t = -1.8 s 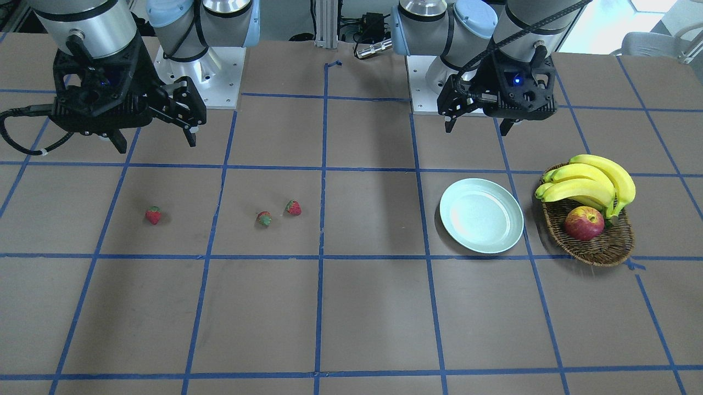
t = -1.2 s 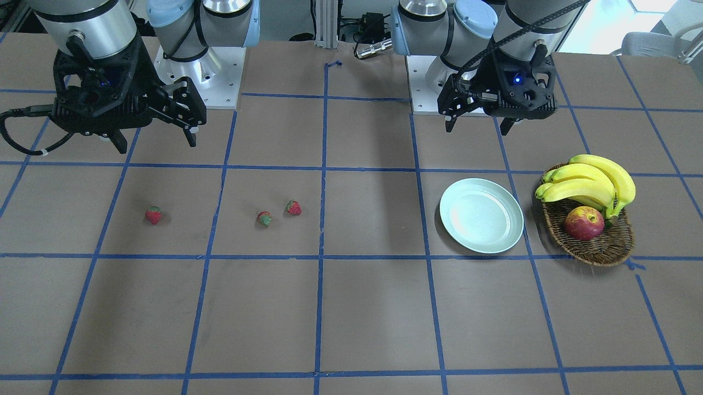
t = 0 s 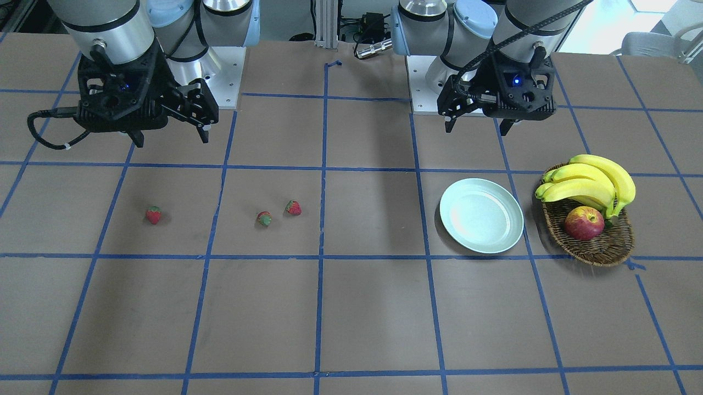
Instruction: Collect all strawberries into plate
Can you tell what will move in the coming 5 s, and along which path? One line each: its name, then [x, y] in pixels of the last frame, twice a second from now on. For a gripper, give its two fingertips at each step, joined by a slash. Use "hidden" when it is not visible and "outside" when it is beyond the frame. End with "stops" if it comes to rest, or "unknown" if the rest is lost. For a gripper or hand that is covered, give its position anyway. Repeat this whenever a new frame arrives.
red strawberry: [293, 207] [293, 207] [293, 207] [293, 207] [293, 207] [293, 207] [293, 207] [293, 208] [295, 209] [296, 211] [339, 199]
robot's right gripper: [205, 139]/[145, 143] [252, 156]/[200, 152] [304, 194]/[264, 186] [311, 195]/[275, 184] [312, 204]/[278, 192] [312, 210]/[278, 197] [305, 211]/[280, 201] [300, 211]/[282, 204] [296, 212]/[282, 207] [295, 216]/[281, 211] [343, 203]/[329, 199]

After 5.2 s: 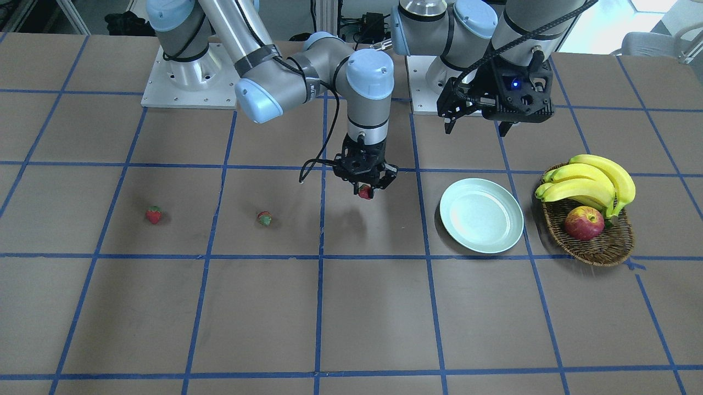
robot's right gripper: [368, 196]/[355, 193] [385, 197]/[372, 194] [385, 198]/[357, 193] [323, 208]/[283, 201] [276, 214]/[238, 208] [276, 218]/[241, 213] [276, 221]/[245, 217] [278, 221]/[259, 218] [276, 223]/[263, 221] [325, 214]/[312, 212] [364, 211]/[352, 209]

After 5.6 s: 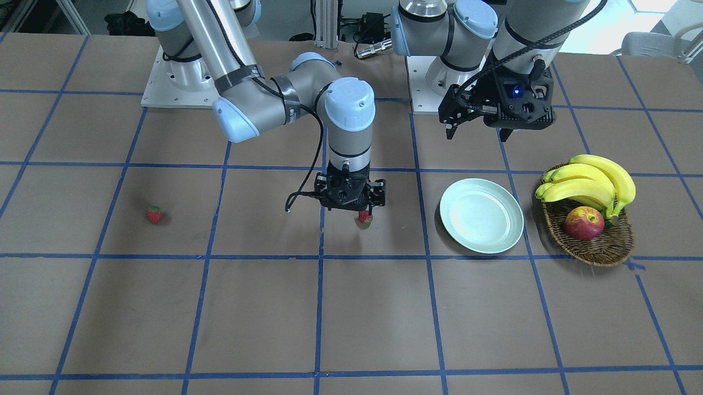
red strawberry: [154, 215] hidden hidden hidden [154, 216] [153, 217] [171, 218] [253, 214] [331, 211] [341, 209] [351, 208]
robot's right gripper: [366, 212]/[332, 208] [270, 220]/[227, 217] [169, 231]/[128, 226] [164, 222]/[128, 214] [171, 218]/[140, 213] [167, 218]/[143, 216] [158, 224]/[144, 224] [218, 233]/[203, 232] [336, 212]/[323, 211] [361, 208]/[349, 206] [360, 208]/[347, 207]

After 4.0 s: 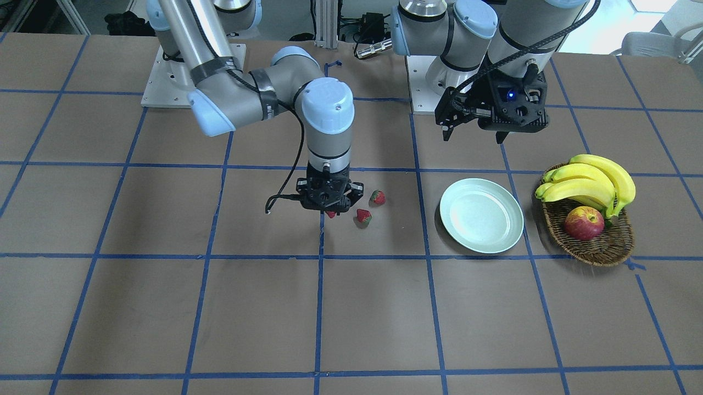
red strawberry: [331, 211] [341, 209] [351, 208] [343, 213] [336, 217] stops
robot's left gripper: [495, 140]/[447, 138] [496, 141]/[448, 139] [496, 141]/[448, 139] [494, 143]/[447, 141] [493, 145]/[446, 144] [492, 147]/[446, 147] [461, 168]/[419, 170] [425, 184]/[386, 185] [408, 189]/[374, 191] [400, 194]/[367, 196] [392, 197]/[369, 198]
robot's right gripper: [333, 213]/[319, 212] [361, 208]/[349, 206] [360, 208]/[347, 207] [365, 210]/[334, 206] [358, 215]/[321, 211] [291, 217]/[245, 214] [211, 213]/[153, 209] [187, 183]/[123, 185] [195, 180]/[134, 184] [193, 178]/[132, 182] [192, 176]/[131, 179]

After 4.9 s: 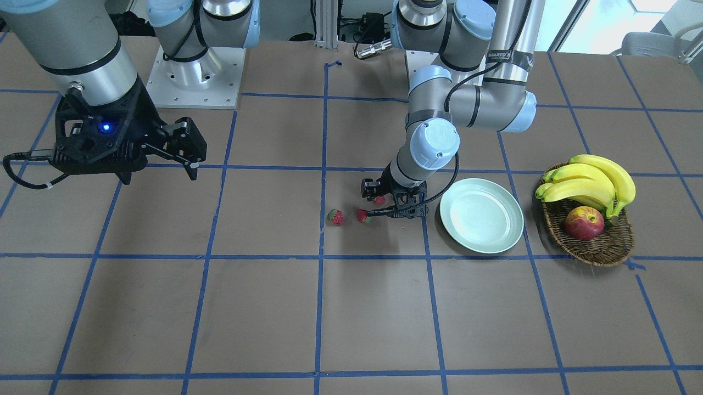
red strawberry: [377, 199] [396, 204] [416, 209] [447, 214] [479, 218] [500, 222] stops
robot's left gripper: [394, 196]/[368, 198] [388, 202]/[374, 202] [426, 208]/[411, 210] [488, 210]/[473, 211] [502, 207]/[486, 208] [513, 210]/[476, 214] [468, 218]/[430, 224] [424, 220]/[390, 232] [393, 221]/[363, 237] [381, 215]/[355, 230] [367, 219]/[357, 224]

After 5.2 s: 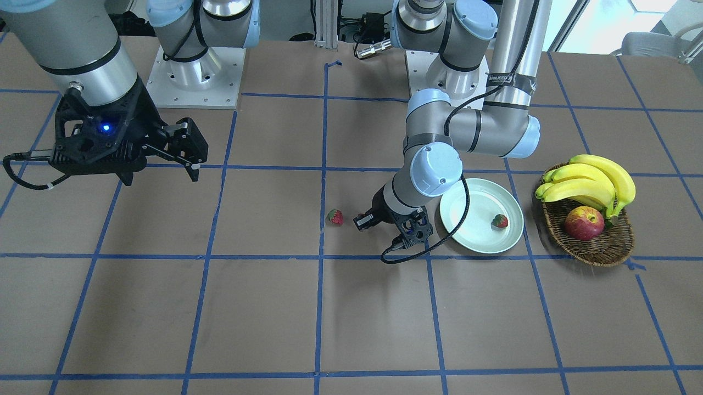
robot's left gripper: [371, 222]/[361, 227] [423, 236]/[412, 241] [480, 222]/[468, 225] [492, 213]/[474, 218] [504, 221]/[468, 230] [446, 230]/[409, 239] [379, 213]/[343, 223] [361, 207]/[330, 225] [359, 209]/[330, 226] [349, 208]/[328, 221] [344, 212]/[334, 219]

